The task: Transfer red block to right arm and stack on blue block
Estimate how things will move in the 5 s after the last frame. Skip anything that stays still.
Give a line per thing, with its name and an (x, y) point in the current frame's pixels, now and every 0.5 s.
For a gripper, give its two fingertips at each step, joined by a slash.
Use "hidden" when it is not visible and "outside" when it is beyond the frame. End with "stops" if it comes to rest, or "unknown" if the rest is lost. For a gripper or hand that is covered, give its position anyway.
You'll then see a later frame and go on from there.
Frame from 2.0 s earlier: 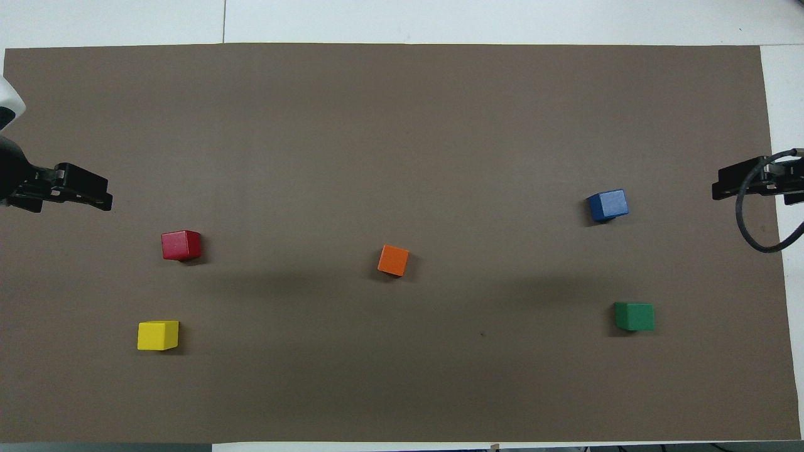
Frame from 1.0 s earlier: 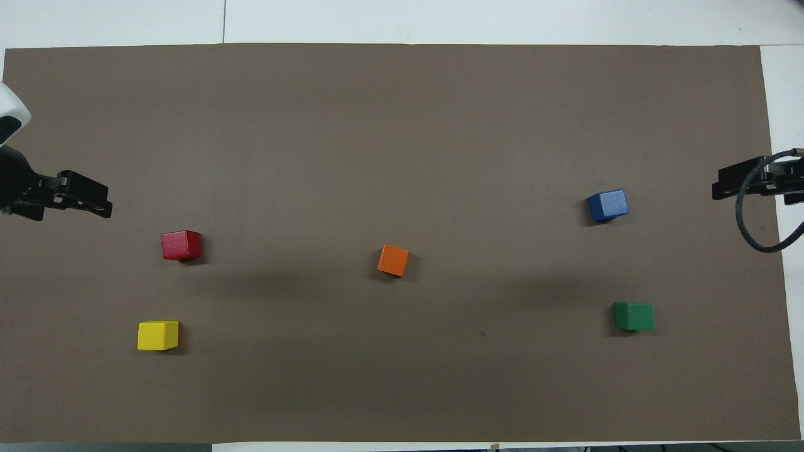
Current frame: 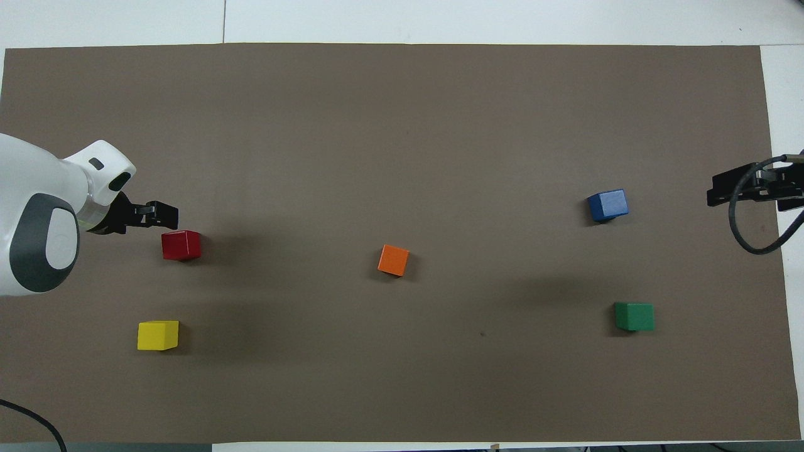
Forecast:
red block: (181, 245) (181, 245) (181, 245) (181, 244) (183, 239) (195, 219) (211, 198) (246, 179) (294, 179) (337, 190) (380, 204)
robot's left gripper: (172, 222)/(124, 226) (188, 236)/(143, 240) (200, 238)/(155, 243) (194, 239)/(168, 242) (199, 224)/(174, 233) (207, 197)/(183, 218) (224, 170)/(215, 203) (237, 154)/(235, 191) (282, 160)/(287, 195) (329, 171)/(336, 206) (379, 188)/(385, 224)
robot's right gripper: (779, 203)/(713, 198) (780, 203)/(714, 198) (779, 201)/(713, 197) (772, 196)/(707, 191) (711, 188)/(660, 181) (638, 183)/(621, 177) (579, 208)/(589, 211) (541, 225)/(568, 237) (546, 211)/(578, 205) (512, 205)/(539, 194) (484, 211)/(509, 199)

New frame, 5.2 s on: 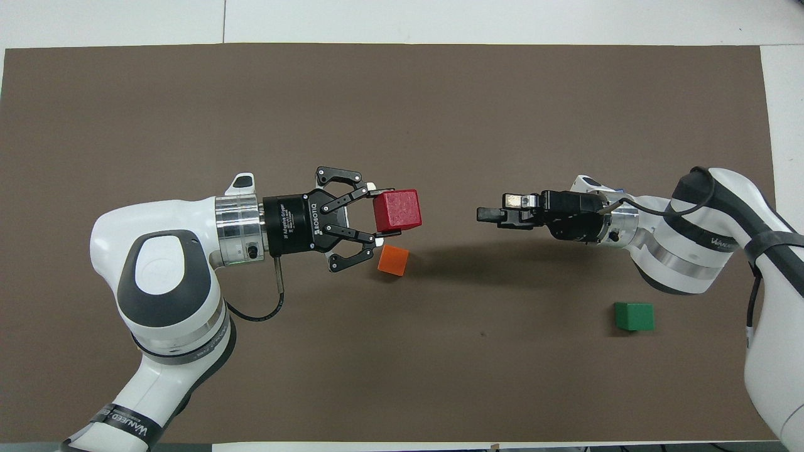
red block: (397, 210) (424, 220) (442, 220) (444, 214) (446, 209) (444, 208) (440, 207) (439, 203) (451, 195) (494, 186) (558, 166)
robot's left gripper: (394, 193)/(399, 228) (418, 201)/(423, 235) (436, 203)/(442, 236) (438, 196)/(443, 229) (441, 190)/(447, 223) (441, 189)/(447, 222) (437, 180)/(446, 236) (402, 161)/(411, 217) (301, 172)/(297, 226) (213, 186)/(192, 231) (145, 196)/(97, 226)
robot's right gripper: (478, 214)/(501, 202) (461, 209)/(482, 196) (445, 209)/(462, 197) (443, 209)/(459, 198) (441, 204)/(451, 197) (440, 203)/(450, 196) (436, 205)/(445, 198) (436, 202)/(446, 195) (448, 194)/(457, 187) (495, 184)/(497, 178) (562, 164)/(549, 158)

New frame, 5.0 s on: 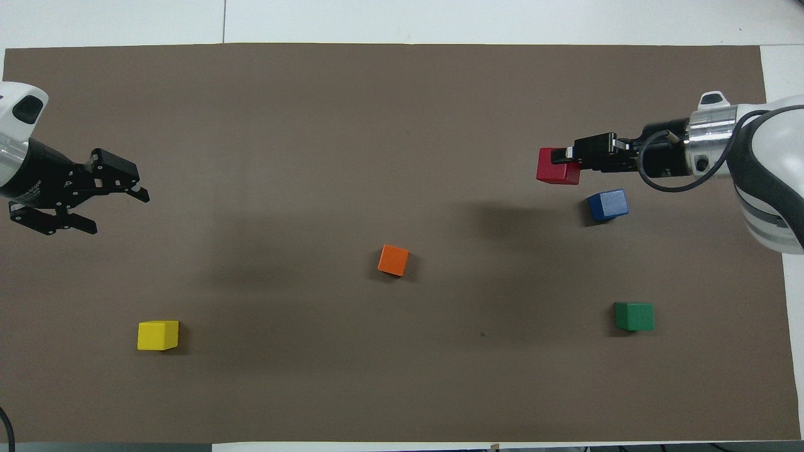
red block: (558, 166) (604, 183) (622, 208) (649, 205) (647, 195) (637, 190) (626, 192) (623, 195) stops
robot's left gripper: (145, 196)/(97, 226) (111, 190)/(51, 216) (87, 219)/(19, 239) (88, 222)/(20, 236) (92, 208)/(20, 217) (96, 211)/(24, 217) (96, 222)/(25, 229) (96, 232)/(25, 238) stops
robot's right gripper: (562, 164)/(549, 158) (619, 178)/(596, 176) (639, 205)/(612, 205) (661, 197)/(635, 199) (658, 186)/(631, 190) (650, 179)/(623, 184) (632, 182)/(607, 187) (635, 185)/(609, 190) (635, 190)/(608, 192) stops

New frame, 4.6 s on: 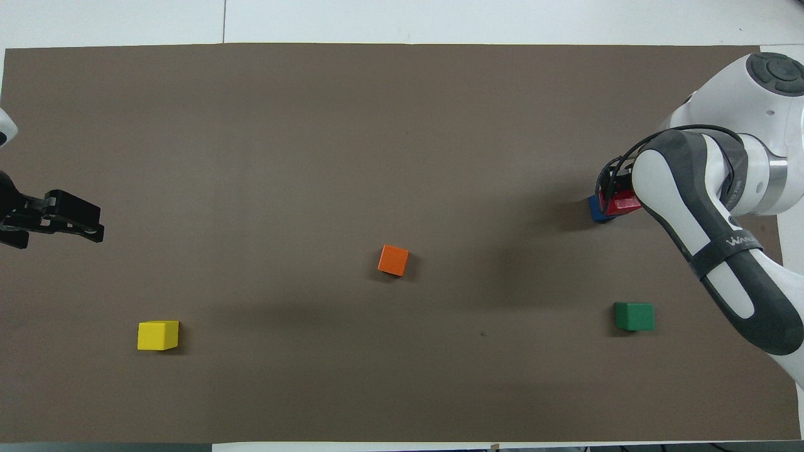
robot's right gripper: (633, 191)/(607, 194) (633, 192)/(607, 196) (634, 193)/(608, 196) (636, 193)/(610, 196) (637, 193)/(609, 196) (648, 190)/(603, 195) (656, 175)/(609, 179) (708, 175)/(653, 179) (781, 209)/(718, 208) outside/(741, 213) outside/(749, 198)

